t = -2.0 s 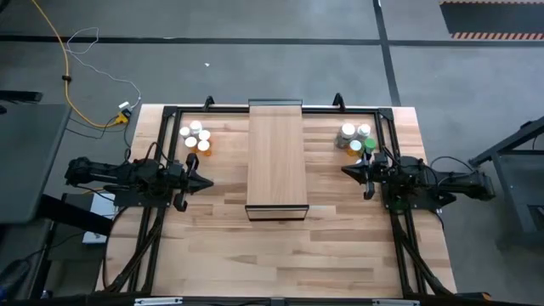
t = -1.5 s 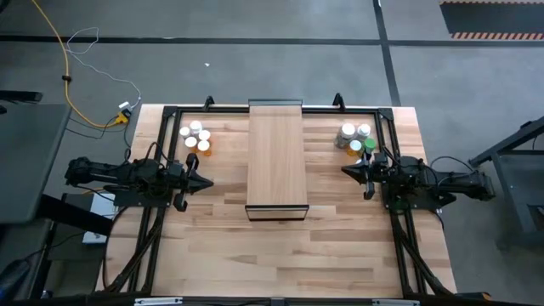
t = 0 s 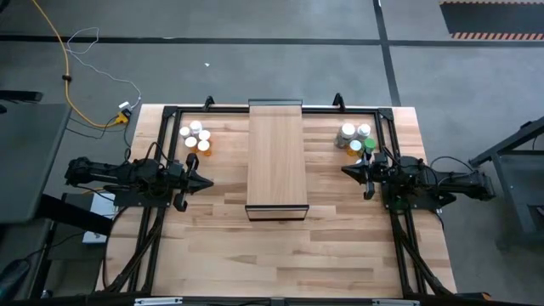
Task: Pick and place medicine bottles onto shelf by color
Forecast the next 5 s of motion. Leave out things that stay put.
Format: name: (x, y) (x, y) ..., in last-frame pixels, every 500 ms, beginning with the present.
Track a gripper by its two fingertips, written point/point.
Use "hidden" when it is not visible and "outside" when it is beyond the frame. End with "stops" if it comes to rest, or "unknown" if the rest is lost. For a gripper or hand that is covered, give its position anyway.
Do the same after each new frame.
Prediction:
robot's right gripper: (341, 169)/(341, 169) (341, 169)/(341, 169) (341, 169)/(341, 169) (341, 169)/(341, 169) (341, 169)/(341, 169) (341, 169)/(341, 169) (357, 151)/(357, 151) (347, 128)/(358, 124) (342, 126)/(359, 126) (338, 131)/(354, 131) (341, 129)/(356, 129)

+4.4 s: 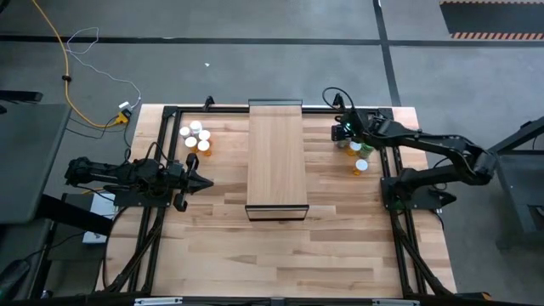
large gray bottle with white cap: (345, 136) (345, 136) (346, 135) (344, 132) (325, 112) (298, 112) (292, 114) (291, 112) stops
robot's right gripper: (338, 130)/(355, 130) (340, 129)/(356, 129) (342, 129)/(354, 129) (341, 127)/(351, 127) (325, 102)/(336, 99) (288, 114)/(296, 106) (287, 106)/(297, 100) stops

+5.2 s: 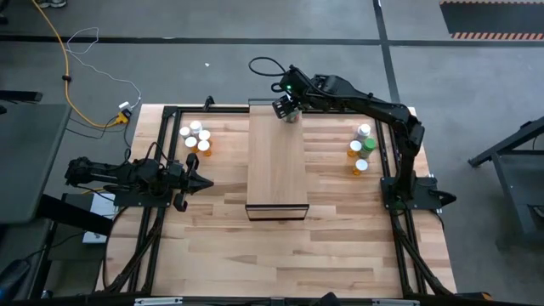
robot's left gripper: (213, 184)/(213, 184) (213, 184)/(213, 184) (213, 184)/(213, 184) (213, 184)/(213, 184) (213, 184)/(213, 184) (212, 184)/(212, 184) (212, 183)/(212, 183) (212, 171)/(212, 172) (212, 162)/(213, 168) (210, 154)/(211, 162) (213, 149)/(219, 160)
robot's right gripper: (285, 103)/(297, 98) (283, 104)/(295, 99) (281, 106)/(298, 98) (295, 101)/(313, 89) (328, 139)/(346, 124) (323, 158)/(330, 140) (327, 155)/(333, 137) (325, 167)/(328, 146) (322, 167)/(326, 149) (325, 153)/(326, 151) (326, 151)/(326, 151)

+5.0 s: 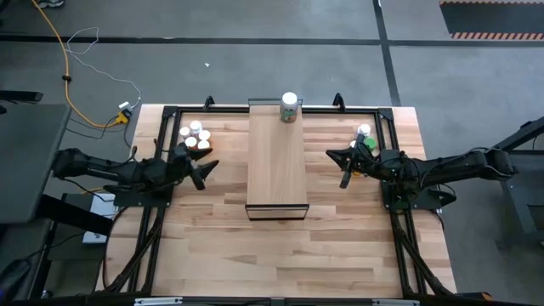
robot's left gripper: (213, 149)/(219, 160) (204, 142)/(218, 148) (199, 140)/(214, 145) (201, 139)/(216, 144) (200, 141)/(214, 145) (202, 143)/(216, 149) (203, 145)/(217, 150) (205, 146)/(215, 149) (205, 145)/(214, 149) (206, 145)/(215, 148) (215, 136)/(225, 141)

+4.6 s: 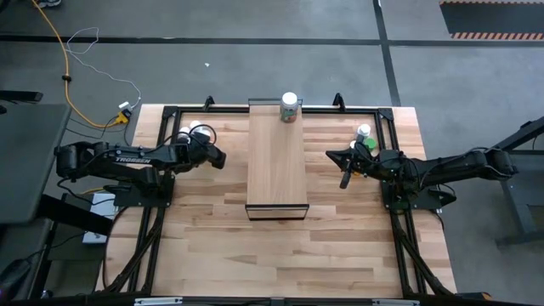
orange pill bottle with white cap: hidden hidden (239, 113) hidden hidden hidden hidden hidden (269, 112) stops
robot's left gripper: (207, 145)/(216, 149) (215, 131)/(224, 136) (233, 102)/(243, 109) (268, 106)/(276, 114) (266, 104)/(274, 111) (265, 103)/(273, 110) (265, 104)/(274, 111) (265, 103)/(275, 112) (263, 101)/(276, 114) (245, 96)/(259, 109) (240, 140)/(247, 156)

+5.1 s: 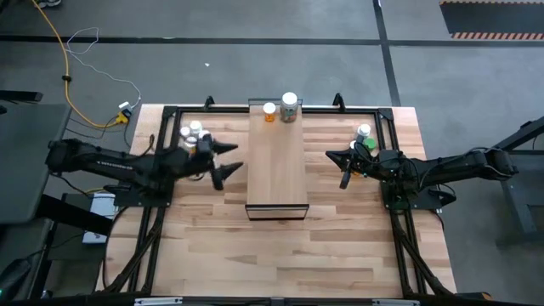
bottle with green cap: (367, 148) hidden hidden hidden hidden hidden hidden (339, 136) (326, 134) (303, 130) (289, 130)
robot's right gripper: (326, 152)/(326, 152) (328, 147)/(328, 146) (332, 142)/(341, 136) (360, 137)/(374, 137) (363, 141)/(377, 142) (364, 141)/(376, 142) (364, 140)/(374, 140) (350, 128)/(360, 126) (315, 131)/(323, 124) (284, 134)/(290, 125) (280, 138)/(283, 128)

